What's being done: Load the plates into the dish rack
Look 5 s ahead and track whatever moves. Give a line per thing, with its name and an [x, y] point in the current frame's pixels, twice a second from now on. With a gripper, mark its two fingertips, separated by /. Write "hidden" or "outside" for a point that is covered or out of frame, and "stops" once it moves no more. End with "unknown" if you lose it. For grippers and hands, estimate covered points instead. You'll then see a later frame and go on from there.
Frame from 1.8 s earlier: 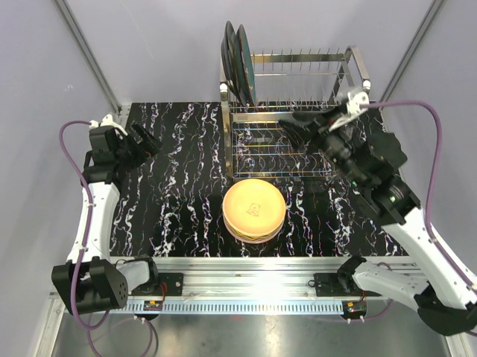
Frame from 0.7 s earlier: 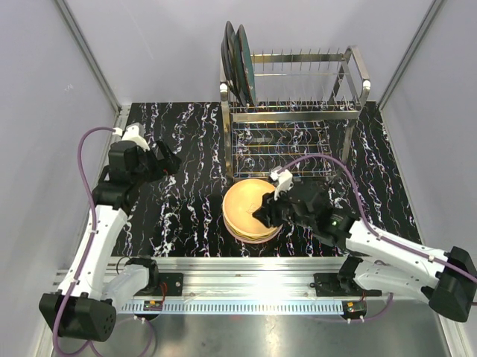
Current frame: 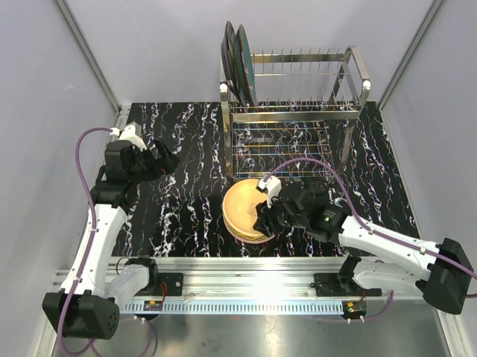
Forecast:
pale yellow plate: [254, 208] [254, 208] [253, 206] [253, 207] [253, 208] [253, 208] [255, 207] [259, 202] [253, 195] [242, 189] [236, 191]
cream plate: [254, 210] [254, 210] [254, 210] [254, 210] [254, 210] [254, 210] [256, 209] [260, 207] [259, 202] stops
robot's left gripper: [156, 167]/[179, 159] [156, 167]/[178, 159] [156, 167]/[178, 159] [156, 167]/[179, 159] [156, 166]/[178, 159] [156, 166]/[179, 158] [157, 166]/[179, 158] [158, 166]/[179, 158] [168, 165]/[187, 159] [180, 165]/[197, 161] [197, 173]/[214, 170]
robot's right gripper: [254, 227]/[261, 220] [253, 232]/[260, 224] [253, 234]/[258, 228] [250, 237]/[255, 231] [245, 235]/[247, 232] [243, 234]/[244, 233] [242, 232]/[242, 231] [245, 215]/[245, 215] [240, 207]/[240, 207] [224, 198]/[224, 198] [218, 202]/[218, 202]

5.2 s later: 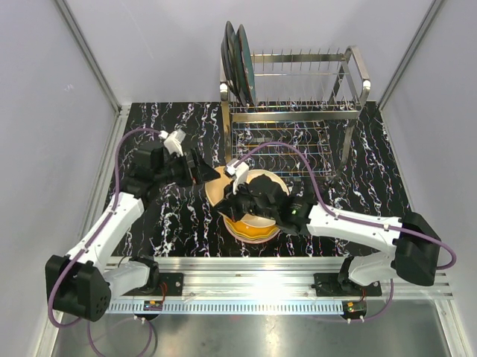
pale yellow plate: [233, 193] [233, 194] [232, 197] [225, 204] [222, 201] [222, 200] [223, 200] [225, 198] [231, 198] [234, 197] [244, 170]
robot's left gripper: [203, 178]/[220, 174] [211, 188]/[221, 188] [215, 187]/[219, 187] [210, 188]/[212, 188] [204, 187]/[206, 187] [203, 187]/[205, 187] [205, 190]/[208, 189] [199, 189]/[217, 186] [183, 163]/[204, 159] [157, 162]/[182, 157] [157, 178]/[183, 173]
robot's right gripper: [215, 206]/[215, 206] [215, 208]/[215, 208] [211, 210]/[211, 210] [203, 218]/[210, 211] [202, 238]/[219, 216] [210, 237]/[224, 216] [226, 224]/[231, 217] [223, 220]/[224, 218] [230, 222]/[232, 220] [238, 227]/[240, 224] [242, 208]/[245, 205]

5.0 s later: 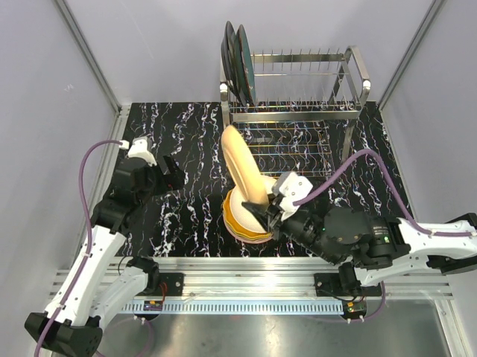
pale yellow plate: [245, 167] [267, 114] [288, 60] [286, 37] [268, 48] [266, 57] [266, 62] [264, 65] stops
robot's right gripper: [244, 200]/[246, 197] [266, 119]/[270, 117] [304, 59]/[308, 57] [274, 57]/[277, 56] [259, 67]/[262, 66] [258, 75]/[261, 74] [257, 76]/[260, 76] [255, 78]/[263, 77] [250, 79]/[264, 76] [254, 73]/[269, 70] [253, 75]/[267, 72]

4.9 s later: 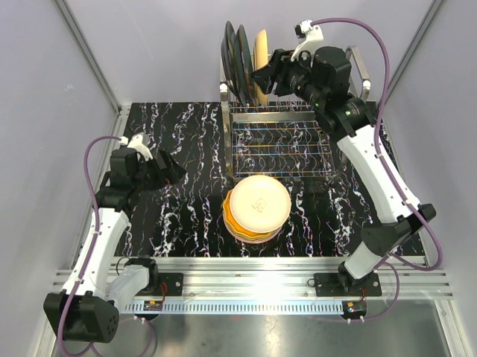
cream plate: [260, 204] [260, 204] [260, 204] [260, 204] [260, 204] [260, 204] [262, 204] [267, 202] [264, 203] [245, 211] [230, 213]
robot's left gripper: [162, 178]/[184, 171] [162, 177]/[184, 170] [162, 177]/[184, 170] [161, 177]/[183, 170] [160, 177]/[182, 170] [161, 178]/[182, 171] [161, 178]/[183, 171] [161, 178]/[183, 170] [161, 177]/[183, 170] [183, 177]/[201, 175] [202, 191]/[220, 192]
robot's right gripper: [253, 75]/[267, 72] [258, 73]/[273, 70] [272, 98]/[284, 93] [256, 198]/[261, 189] [245, 223]/[251, 217] [237, 220]/[243, 215] [233, 221]/[239, 217] [240, 218]/[243, 216] [240, 213]/[240, 213] [227, 224]/[227, 224] [208, 233]/[208, 233]

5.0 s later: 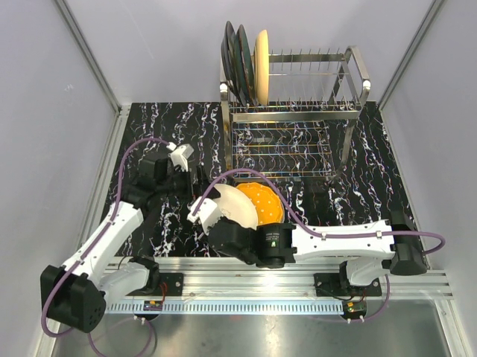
cream plate: [229, 213] [234, 208] [238, 205] [239, 205] [238, 205] [240, 203] [253, 187] [268, 157] [295, 108] [289, 64] [286, 54]
robot's left gripper: [202, 192]/[220, 194] [210, 197]/[219, 197] [215, 195]/[216, 195] [214, 194]/[215, 194] [211, 193]/[213, 192] [207, 186]/[222, 184] [161, 162]/[185, 159] [163, 180]/[187, 176] stops
robot's right gripper: [207, 232]/[207, 232] [211, 231]/[211, 231] [213, 231]/[219, 224] [213, 239]/[229, 217] [241, 228]/[246, 221] [240, 228]/[241, 227] [247, 217]/[249, 216] [260, 192]/[262, 190] [301, 128]/[304, 127] [285, 84]/[287, 83] [275, 86]/[277, 85]

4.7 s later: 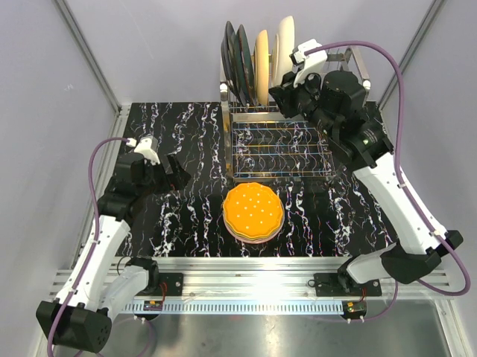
cream plate: [283, 57] [289, 51] [280, 56] [274, 61] [269, 66] [266, 69] stops
robot's left gripper: [166, 179]/[190, 175] [167, 179]/[190, 176] [166, 180]/[189, 175] [166, 180]/[189, 175] [166, 180]/[189, 175] [166, 180]/[189, 175] [166, 180]/[189, 176] [180, 186]/[201, 183] [196, 198]/[218, 200] [208, 200]/[226, 202] [224, 205]/[229, 206]
robot's right gripper: [272, 89]/[275, 87] [278, 84]/[281, 83] [270, 86]/[272, 85] [268, 91]/[272, 90] [264, 95]/[271, 91] [263, 95]/[276, 89] [281, 107]/[295, 98] [284, 169]/[290, 164] [268, 212]/[274, 208] [270, 217]/[277, 214] [272, 219]/[279, 216]

